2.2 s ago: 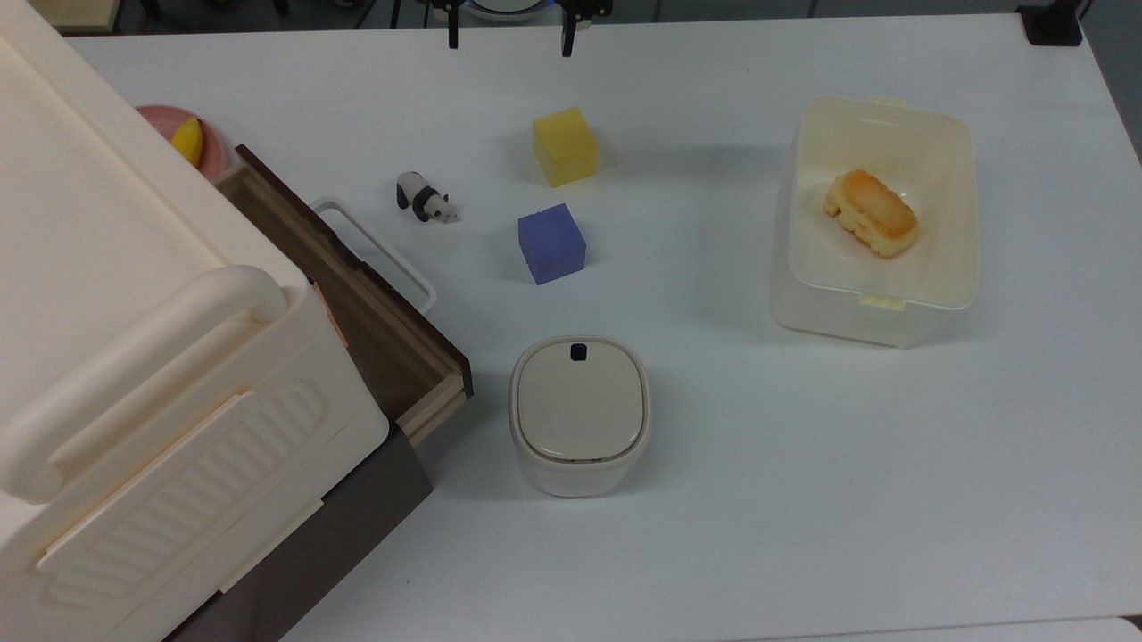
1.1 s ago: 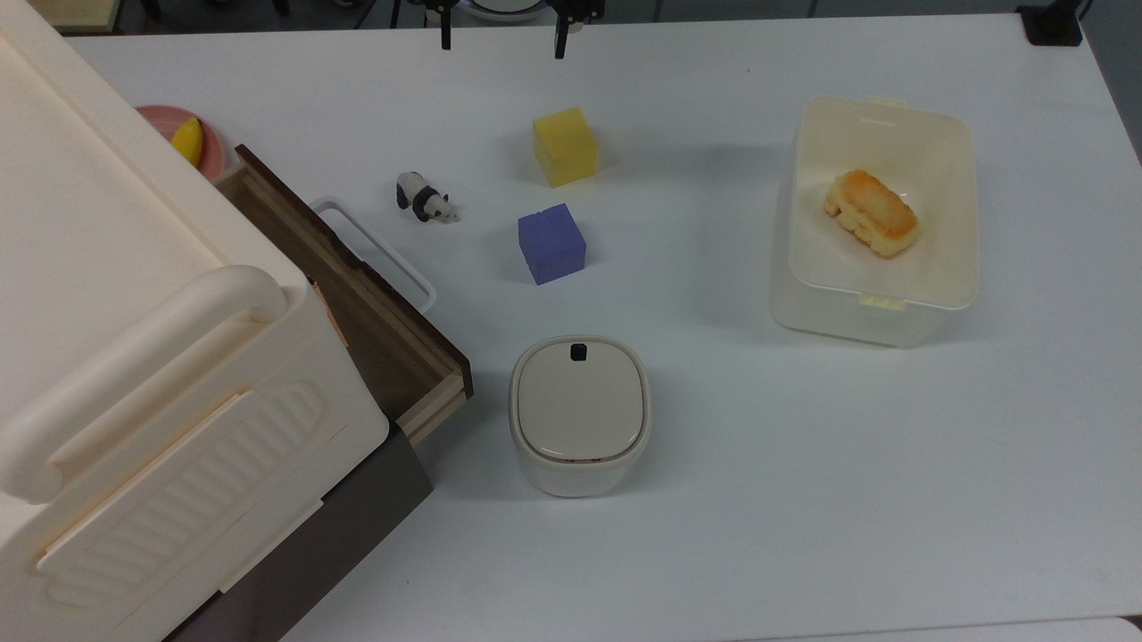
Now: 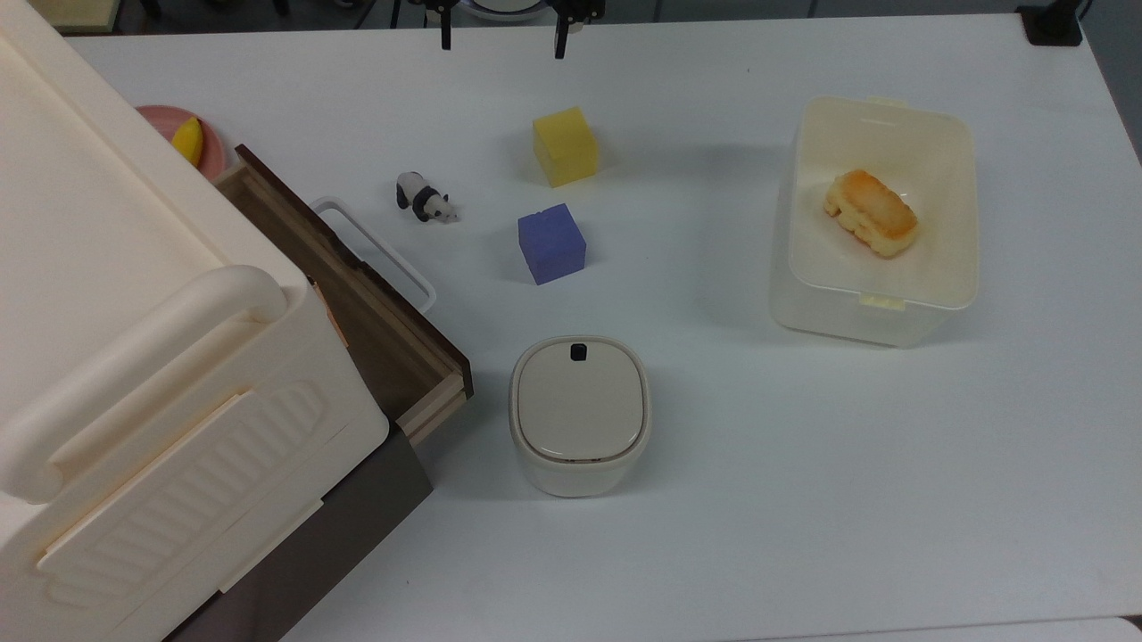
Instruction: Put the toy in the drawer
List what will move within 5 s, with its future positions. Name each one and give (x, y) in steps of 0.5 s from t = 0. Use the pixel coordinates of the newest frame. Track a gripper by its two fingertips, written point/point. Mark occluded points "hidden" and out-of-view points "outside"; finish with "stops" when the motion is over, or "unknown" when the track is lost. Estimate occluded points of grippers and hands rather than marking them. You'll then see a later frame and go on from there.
gripper: (451, 40)/(553, 49) (450, 43)/(551, 52) (446, 89)/(538, 97) (432, 146)/(517, 153) (432, 107)/(513, 115) (403, 143)/(479, 146) (372, 158)/(446, 154) (361, 174)/(422, 146) (367, 187)/(420, 150) (371, 194)/(419, 154) (379, 198)/(417, 164)

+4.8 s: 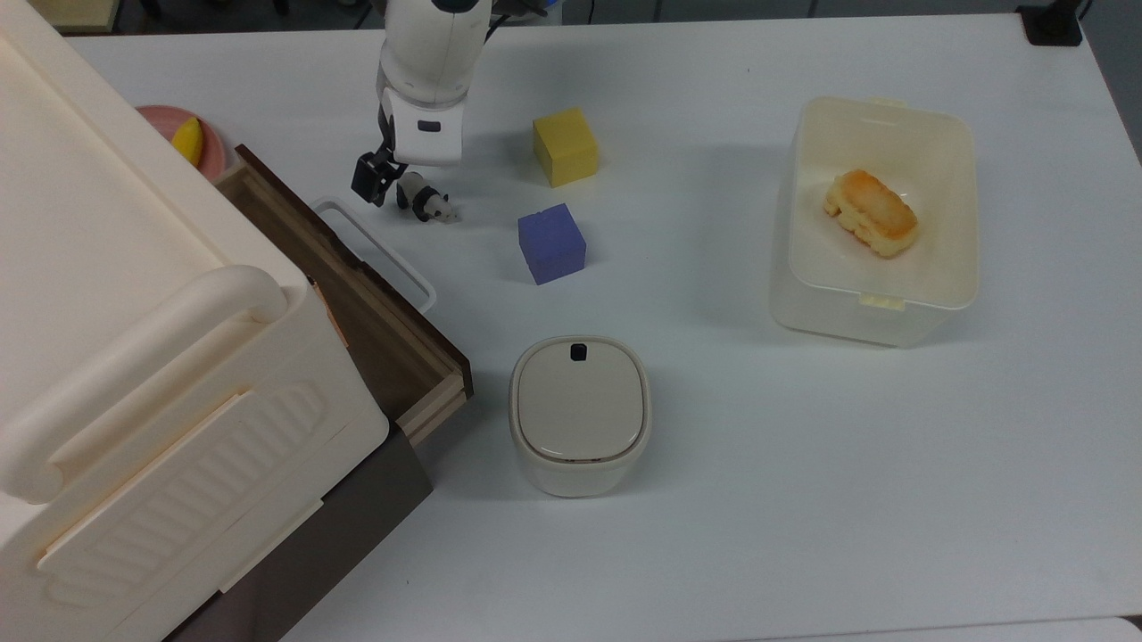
black and white toy panda: (425, 198) (426, 199) (430, 202) (433, 200) (441, 182) (455, 137) (429, 101) (364, 125) (312, 183) (279, 221) (261, 232)
gripper: (375, 198)/(422, 158) (385, 196)/(410, 172) (391, 193)/(408, 176) (393, 194)/(410, 177) (406, 171)/(425, 153) (422, 121)/(444, 104) (394, 80)/(421, 65) (321, 90)/(353, 78) (269, 168)/(304, 157) (234, 203)/(270, 193) (225, 208)/(261, 198)

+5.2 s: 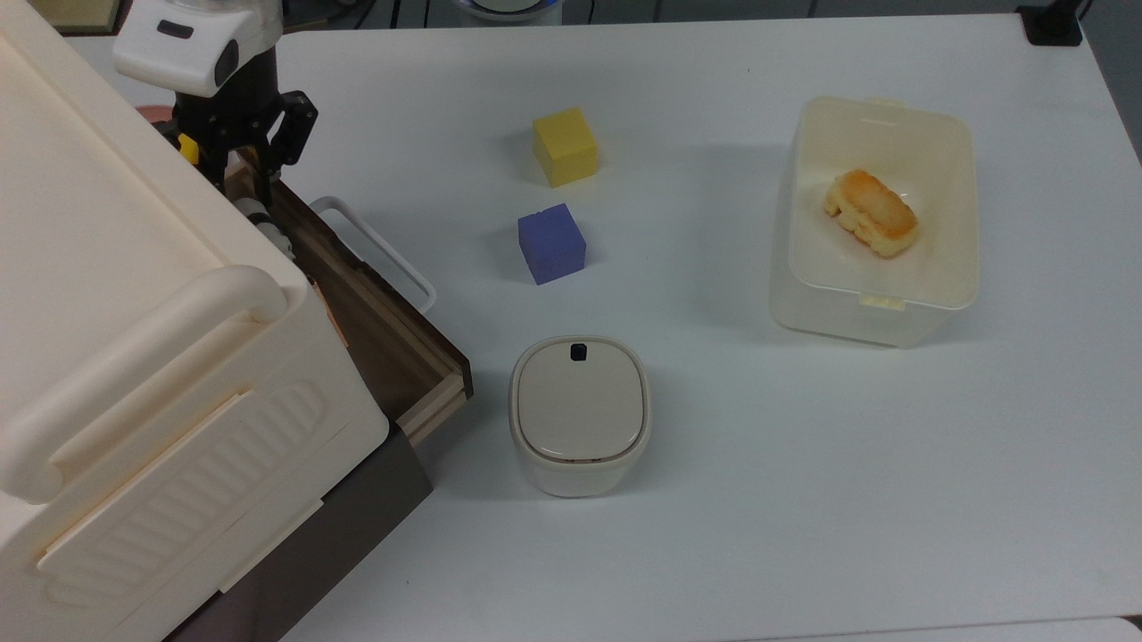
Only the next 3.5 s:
gripper: (223, 207)/(260, 198) (216, 208)/(270, 194) (216, 209)/(275, 193) (311, 175)/(385, 151) (389, 106)/(483, 88) (412, 86)/(512, 97) (431, 36)/(530, 48) (429, 12)/(530, 25)

